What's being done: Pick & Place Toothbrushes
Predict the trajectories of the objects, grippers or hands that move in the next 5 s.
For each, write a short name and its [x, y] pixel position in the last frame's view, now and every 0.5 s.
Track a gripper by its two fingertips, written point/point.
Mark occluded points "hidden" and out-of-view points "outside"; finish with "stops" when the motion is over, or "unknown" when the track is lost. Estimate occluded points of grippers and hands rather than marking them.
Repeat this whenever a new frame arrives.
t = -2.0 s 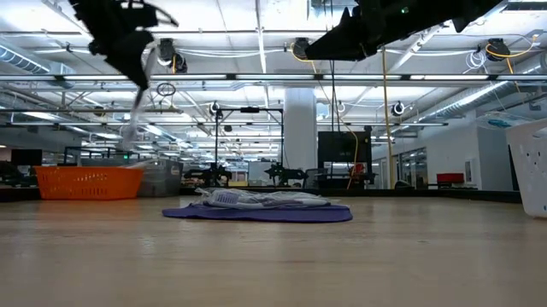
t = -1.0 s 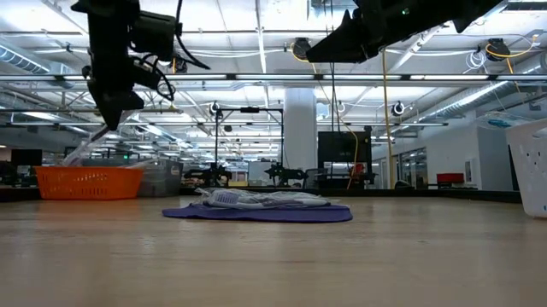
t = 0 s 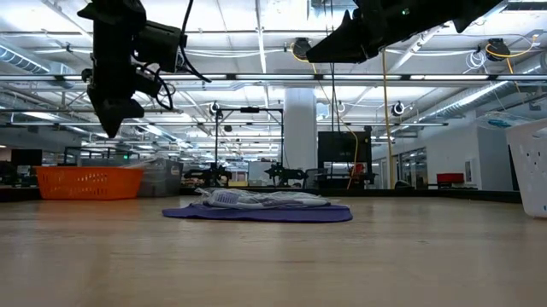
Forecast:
wrapped toothbrush: [266, 200] [266, 200] [266, 200] [266, 200] [266, 200] [261, 198] [269, 142] [277, 86] [273, 34] [276, 26] [265, 39]
robot's left gripper: [105, 129]/[108, 136] [128, 126]/[132, 132] [191, 115]/[195, 115] [198, 118]/[202, 117] [201, 130]/[204, 129] [207, 127]/[210, 125] [215, 118]/[219, 114] [239, 78]/[242, 71] [252, 36]/[255, 26] [257, 2]/outside [256, 11]/[256, 11]
robot's right gripper: [310, 56]/[312, 58] [317, 65]/[316, 69] [321, 127]/[317, 127] [318, 171]/[313, 168] [319, 199]/[315, 194] [320, 201]/[318, 199] [322, 140]/[322, 139] [323, 90]/[323, 89] [306, 53]/[306, 53] [303, 47]/[303, 47] [305, 53]/[306, 54]

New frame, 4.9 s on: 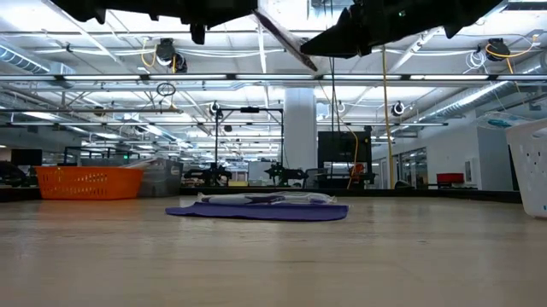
wrapped toothbrush: [278, 32] [215, 66] [151, 99] [100, 129] [94, 140] [92, 143] [99, 150] [122, 164] stops
robot's left gripper: [257, 4]/[257, 4] [213, 46]/[213, 46] [138, 90]/[138, 90] [111, 121]/[111, 121] [102, 130]/[103, 130] [101, 133]/[102, 134] [105, 135]/[107, 140] [117, 134]/[122, 140] [188, 123]/[191, 122] [195, 116]/[197, 114] [199, 111]/[201, 108]
robot's right gripper: [304, 49]/[304, 49] [312, 71]/[313, 71] [313, 74]/[314, 74] [315, 78]/[317, 78] [315, 77]/[316, 78] [315, 77]/[316, 78] [315, 78]/[316, 78] [318, 86]/[318, 86] [314, 143]/[315, 141] [322, 181]/[321, 179] [323, 197]/[323, 193]

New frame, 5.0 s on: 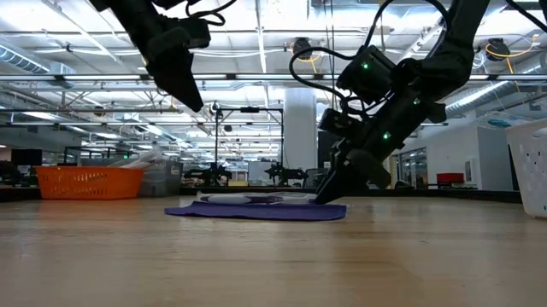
wrapped toothbrush: [265, 199] [268, 186] [273, 129] [273, 75] [273, 33] [275, 11] [278, 4] [277, 4] [272, 9] [260, 38] [204, 104]
robot's left gripper: [199, 111]/[201, 108] [201, 110]/[203, 107] [202, 110]/[204, 106] [227, 89]/[231, 83] [261, 30]/[265, 18] outside [267, 3]/outside [267, 3]/outside outside [265, 15]/[265, 15] [209, 101]/[209, 101]
robot's right gripper: [323, 197]/[323, 193] [325, 190]/[325, 189] [326, 136]/[326, 136] [327, 87]/[327, 87] [315, 49]/[315, 49] [313, 34]/[313, 34] [312, 20]/[312, 20] [310, 17]/[310, 17] [306, 28]/[306, 28] [310, 48]/[311, 48] [310, 54]/[313, 56]

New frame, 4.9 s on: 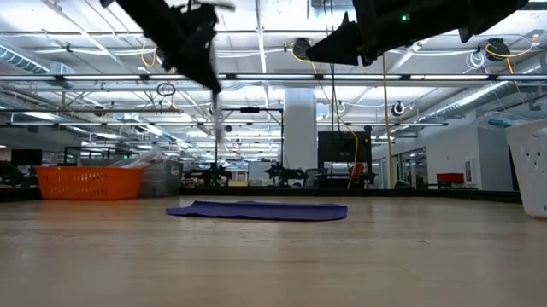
wrapped toothbrush: [215, 96] [164, 123] [130, 127] [114, 134] [108, 145] [103, 155] [109, 157] [115, 159] stops
robot's left gripper: [223, 88]/[224, 88] [179, 113]/[179, 113] [137, 121]/[137, 121] [118, 125]/[118, 125] [104, 145]/[105, 145] [101, 147]/[104, 153] [114, 134]/[120, 143] [154, 140]/[162, 141] [154, 139]/[151, 133] [148, 141]/[144, 135] [150, 137]/[144, 135]
robot's right gripper: [310, 53]/[313, 56] [311, 57]/[314, 59] [311, 57]/[314, 59] [311, 58]/[314, 60] [311, 58]/[314, 60] [312, 60]/[315, 62] [313, 64]/[316, 66] [331, 101]/[333, 101] [383, 103]/[383, 107] [393, 112]/[393, 115] [396, 106]/[395, 109]

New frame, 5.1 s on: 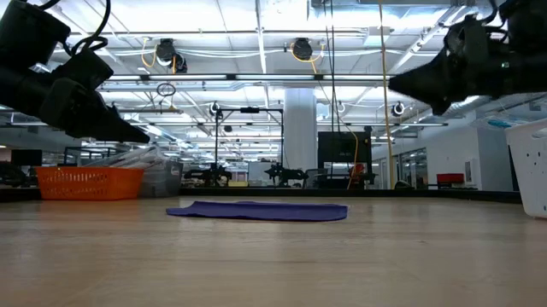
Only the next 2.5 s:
robot's right gripper: [397, 98]/[397, 101] [417, 51]/[415, 56] [420, 89]/[418, 91] stops

